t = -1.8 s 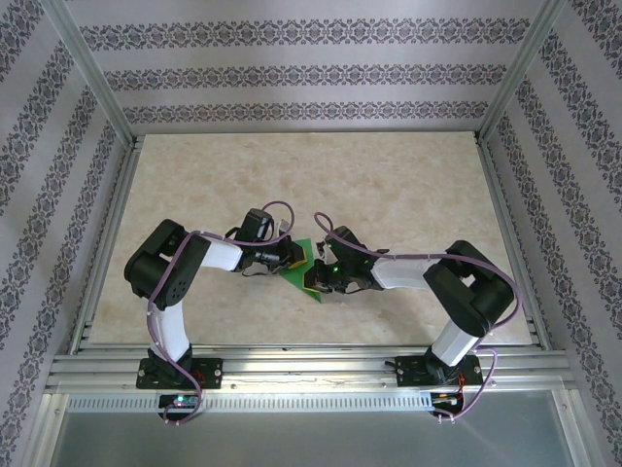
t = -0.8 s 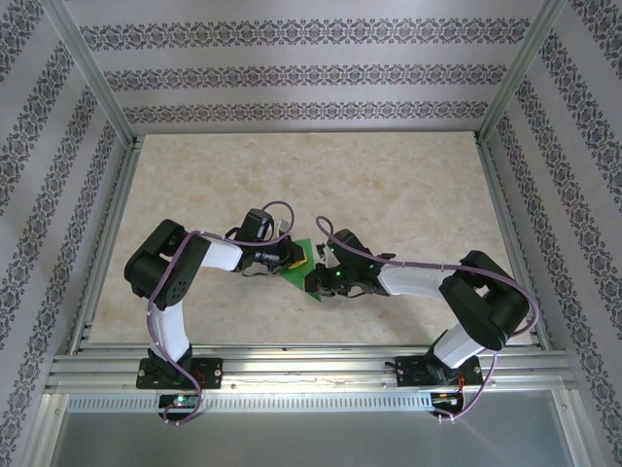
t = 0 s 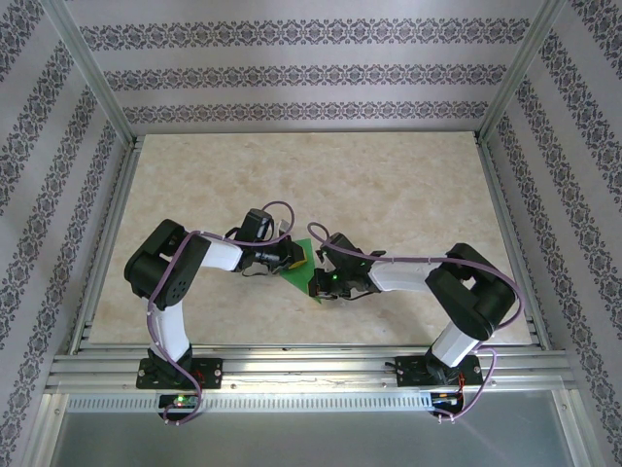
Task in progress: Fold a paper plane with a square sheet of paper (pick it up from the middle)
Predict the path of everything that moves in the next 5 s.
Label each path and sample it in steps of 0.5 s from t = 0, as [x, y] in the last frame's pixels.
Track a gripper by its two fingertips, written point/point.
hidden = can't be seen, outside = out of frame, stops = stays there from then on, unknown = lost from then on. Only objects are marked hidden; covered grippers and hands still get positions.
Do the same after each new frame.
robot's left gripper: [305, 260]/[306, 259] [305, 260]/[306, 259] [306, 260]/[306, 260] [305, 260]/[306, 260] [305, 260]/[306, 260] [305, 260]/[306, 260] [304, 259]/[306, 258] [305, 271]/[307, 271] [299, 264]/[301, 264] [284, 250]/[286, 249] [277, 237]/[278, 236]
robot's right gripper: [311, 293]/[312, 293] [315, 295]/[315, 295] [320, 302]/[321, 302] [323, 285]/[324, 286] [305, 274]/[305, 275] [311, 279]/[311, 280] stops

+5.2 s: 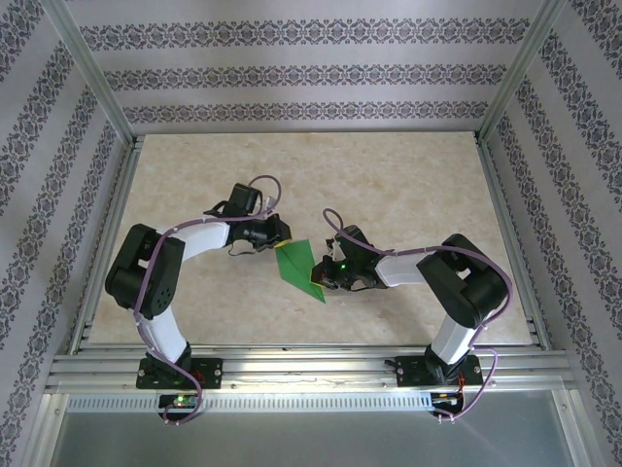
robot's left gripper: [290, 239]/[291, 238] [287, 249]/[289, 248] [280, 238]/[282, 237] [299, 258]/[300, 257] stops
robot's right gripper: [311, 281]/[311, 281] [311, 281]/[311, 281] [312, 282]/[312, 282] [312, 282]/[312, 282] [309, 278]/[309, 278] [297, 280]/[297, 280] [307, 287]/[307, 287] [315, 293]/[315, 293] [320, 298]/[320, 298] [329, 307]/[329, 307] [311, 283]/[311, 283]

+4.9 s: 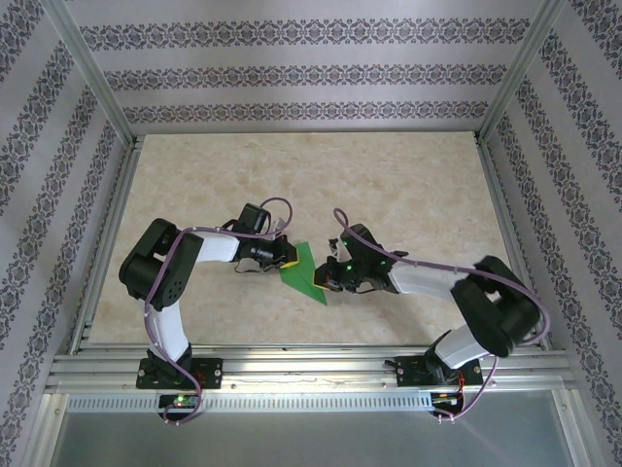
robot's left gripper: [297, 261]/[297, 260] [297, 261]/[299, 260] [309, 268]/[310, 268] [292, 261]/[293, 261] [277, 243]/[278, 243] [307, 266]/[309, 266] [305, 273]/[306, 273] stops
robot's right gripper: [313, 283]/[313, 283] [315, 290]/[315, 290] [315, 290]/[315, 290] [315, 290]/[315, 290] [315, 290]/[315, 290] [316, 291]/[316, 291] [315, 290]/[315, 290] [323, 303]/[323, 303] [337, 311]/[342, 314] [341, 302]/[346, 306] [336, 301]/[341, 305]

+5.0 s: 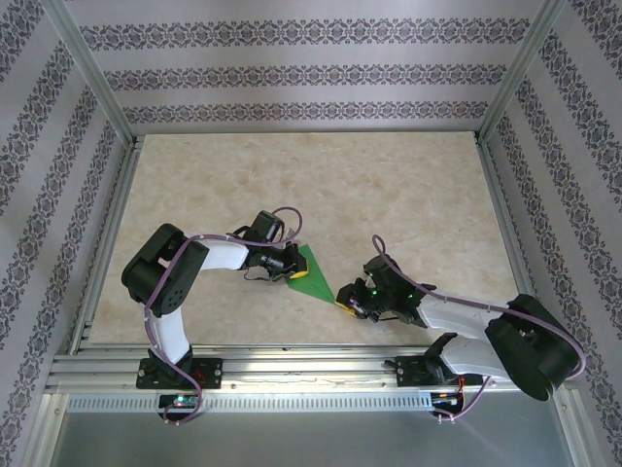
green folded paper: [306, 272] [306, 272] [306, 272] [307, 272] [308, 272] [309, 270] [314, 266] [324, 261] [333, 256] [331, 261] [327, 268]
robot's left gripper: [307, 271]/[307, 271] [307, 271]/[307, 271] [307, 271]/[307, 271] [307, 271]/[307, 271] [307, 271]/[307, 271] [306, 270]/[309, 268] [294, 245]/[304, 241] [269, 234]/[297, 233] [233, 240]/[264, 236] [227, 242]/[256, 235] [257, 249]/[268, 246]
robot's right gripper: [336, 301]/[341, 305] [334, 301]/[339, 305] [334, 302]/[338, 306] [329, 291]/[333, 296] [327, 286]/[331, 290] [325, 284]/[325, 285] [339, 271]/[339, 271] [357, 256]/[357, 256] [366, 254]/[366, 254] [333, 290]/[336, 286] [328, 279]/[333, 279]

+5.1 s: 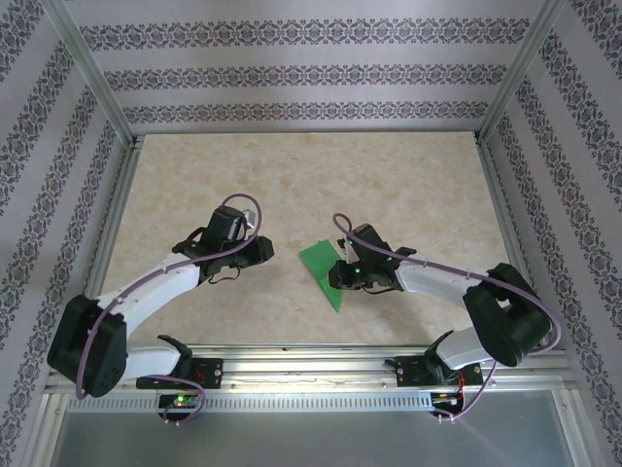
robot's left gripper: [264, 252]/[271, 250] [285, 256]/[289, 254] [306, 266]/[306, 266] [305, 270]/[305, 270] [306, 270]/[306, 270] [306, 270]/[306, 270] [306, 271]/[306, 271] [306, 272]/[306, 272] [306, 272]/[306, 272] [304, 257]/[310, 257] [320, 281]/[332, 290]
robot's right gripper: [330, 281]/[332, 281] [321, 287]/[323, 287] [311, 288]/[312, 289] [320, 271]/[325, 275] [336, 271]/[342, 276] [336, 273]/[341, 277] [331, 269]/[336, 273] [325, 260]/[329, 263] [324, 260]/[325, 261] [334, 259]/[334, 259] [340, 254]/[340, 254]

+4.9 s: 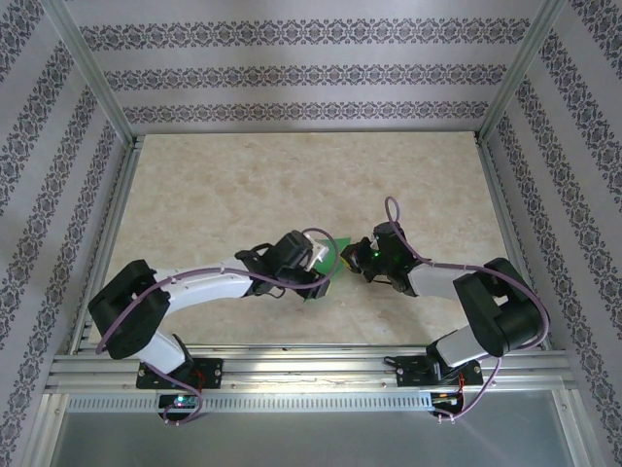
robot's left gripper: [315, 279]/[326, 285] [318, 279]/[330, 291] [315, 281]/[323, 289] [317, 281]/[322, 286] [315, 280]/[321, 286] [316, 282]/[317, 283] [319, 285]/[319, 285] [321, 288]/[321, 288] [323, 288]/[323, 288] [325, 283]/[325, 283] [326, 283]/[326, 283]
robot's right gripper: [340, 255]/[340, 255] [339, 253]/[339, 253] [339, 252]/[339, 252] [339, 254]/[339, 254] [339, 254]/[339, 254] [338, 252]/[340, 256] [356, 247]/[364, 257] [365, 251]/[375, 261] [363, 251]/[374, 260] [340, 265]/[345, 268] [330, 265]/[331, 266]

